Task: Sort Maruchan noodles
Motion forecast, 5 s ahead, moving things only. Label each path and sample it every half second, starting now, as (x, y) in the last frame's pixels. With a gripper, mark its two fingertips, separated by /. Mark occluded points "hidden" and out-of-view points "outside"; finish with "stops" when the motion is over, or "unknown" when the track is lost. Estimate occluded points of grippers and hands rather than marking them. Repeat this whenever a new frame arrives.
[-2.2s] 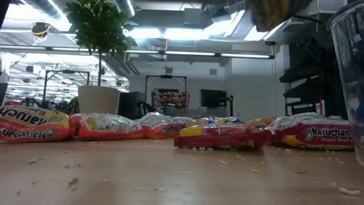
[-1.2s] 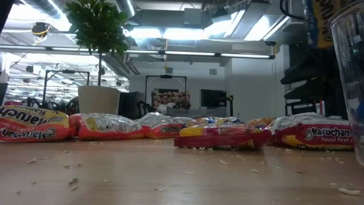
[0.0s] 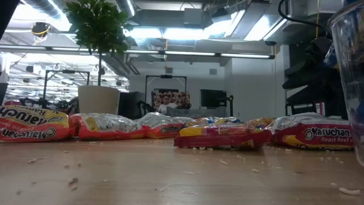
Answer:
blue and yellow snack bag: (353, 39) (358, 51) (361, 65) (362, 74) hidden hidden hidden hidden hidden hidden hidden
blue and yellow snack bag: (213, 126) (213, 126) (213, 126) (213, 126) (213, 126) (213, 126) (213, 126) (213, 126) (211, 126) (206, 125) (205, 125)
blue and yellow snack bag: (264, 128) (264, 128) (264, 128) (264, 128) (264, 128) (264, 128) (264, 128) (264, 128) (261, 126) (244, 119) (241, 128)
dark red ramen packet: (313, 132) (313, 132) (313, 132) (313, 132) (313, 132) (313, 132) (313, 132) (313, 132) (311, 132) (305, 133) (307, 134)
dark red ramen packet: (222, 137) (222, 137) (222, 137) (222, 137) (222, 137) (222, 137) (222, 137) (222, 137) (215, 137) (183, 138) (164, 138)
robot's left gripper: outside outside outside outside outside outside outside outside (201, 30)/(202, 18) (198, 54)/(201, 46) (191, 66)/(191, 64)
robot's right gripper: (283, 87)/(288, 101) (283, 87)/(287, 101) (285, 91)/(289, 103) (285, 93)/(290, 105) (285, 93)/(290, 105) (284, 86)/(288, 98) (288, 79)/(296, 84) (276, 99)/(288, 105) (290, 127)/(305, 131) (238, 90)/(245, 110) (225, 77)/(232, 93)

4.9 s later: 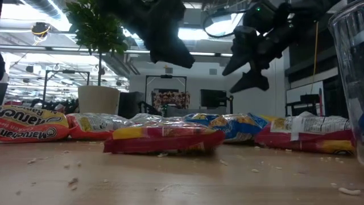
blue and yellow snack bag: (205, 125) (205, 125) (205, 125) (205, 125) (205, 125) (204, 112) (231, 60) hidden hidden hidden hidden
robot's left gripper: (193, 66)/(195, 62) (197, 81)/(194, 78) (189, 108)/(183, 116) (187, 122)/(185, 137) (185, 132)/(185, 139) (194, 120)/(194, 120) (207, 63)/(207, 63) outside outside outside outside
robot's right gripper: (223, 74)/(230, 91) (227, 80)/(235, 95) (229, 82)/(237, 96) (230, 82)/(238, 97) (229, 82)/(238, 97) (232, 89)/(242, 101) (247, 104)/(259, 110) (259, 62)/(268, 75) (303, 58)/(315, 69) (308, 60)/(321, 71) (313, 63)/(326, 74)

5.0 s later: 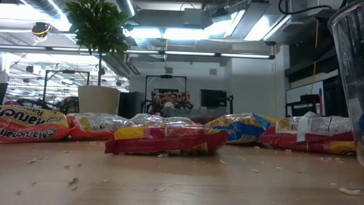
robot's left gripper: outside outside outside outside outside (271, 13)/outside (271, 18)/outside outside outside (203, 87)/(209, 75) (200, 109)/(206, 98)

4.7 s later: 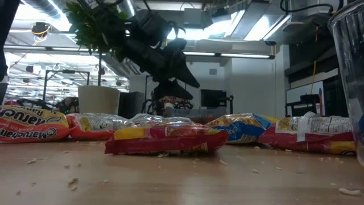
blue and yellow snack bag: (241, 128) (241, 128) (243, 128) (252, 128) (249, 121) (259, 80) (291, 33) (316, 25) (335, 22) (344, 28) (353, 35)
orange chicken ramen packet: (32, 124) (32, 124) (30, 123) (24, 123) (21, 123) stops
orange and silver ramen packet: (100, 127) (100, 127) (99, 127) (92, 126) (89, 126) stops
robot's left gripper: (194, 98)/(200, 87) (204, 122)/(211, 113) (212, 133)/(219, 124) (206, 142)/(213, 136) (210, 130)/(211, 130) (230, 72)/(230, 72) (260, 1)/(260, 1) outside outside outside outside

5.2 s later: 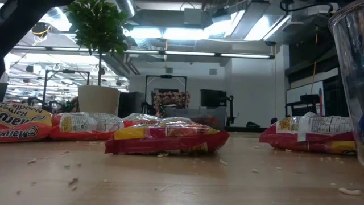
blue and yellow snack bag: (357, 37) (358, 54) (361, 71) stops
dark red ramen packet: (311, 134) (311, 134) (311, 134) (311, 134) (311, 134) (311, 134) (311, 134) (311, 134) (311, 134) (311, 134) (298, 125)
robot's left gripper: outside outside outside outside (269, 4)/outside (284, 76)/(291, 68) (278, 99)/(282, 94) (290, 80)/(292, 58) (279, 114)/(284, 112) (274, 142)/(285, 147) (276, 145)/(278, 145)

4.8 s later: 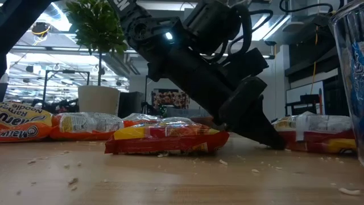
dark red ramen packet: (311, 133) (279, 113) (231, 86) (126, 34) hidden hidden hidden hidden hidden hidden hidden
robot's left gripper: (274, 144)/(282, 146) (267, 134)/(267, 134) (216, 63)/(216, 63) outside outside outside outside outside outside outside outside

